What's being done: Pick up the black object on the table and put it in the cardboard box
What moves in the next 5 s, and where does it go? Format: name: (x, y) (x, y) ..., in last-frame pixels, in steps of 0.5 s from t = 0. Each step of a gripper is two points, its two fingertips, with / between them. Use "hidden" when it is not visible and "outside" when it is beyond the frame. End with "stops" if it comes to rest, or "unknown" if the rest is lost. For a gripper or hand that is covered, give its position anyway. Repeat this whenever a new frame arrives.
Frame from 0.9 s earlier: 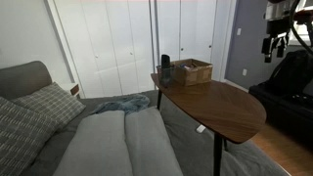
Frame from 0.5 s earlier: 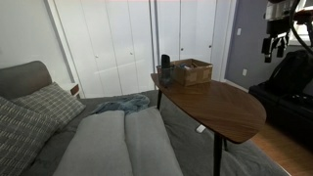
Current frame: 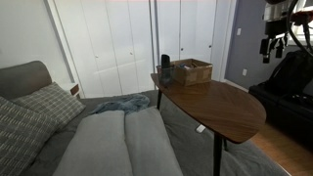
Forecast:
small black object: (165, 87) (165, 87) (165, 87) (165, 87) (165, 87) (165, 87) (165, 87) (165, 87) (165, 87) (167, 82) (174, 70)
gripper: (278, 58)/(266, 63) (234, 61)/(221, 67) (219, 64)/(203, 68) (217, 65)/(201, 69) (189, 79)/(174, 80) (178, 82)/(163, 82) (176, 85)/(164, 85) (172, 86)/(165, 87) (169, 88)/(165, 89) (165, 85)/(163, 86) (169, 76)/(166, 76)

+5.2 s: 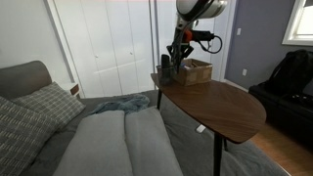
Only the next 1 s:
small black object: (176, 65) (198, 56) hidden
gripper: (179, 65)/(176, 65) (203, 53)/(200, 53) (199, 60)/(193, 60)

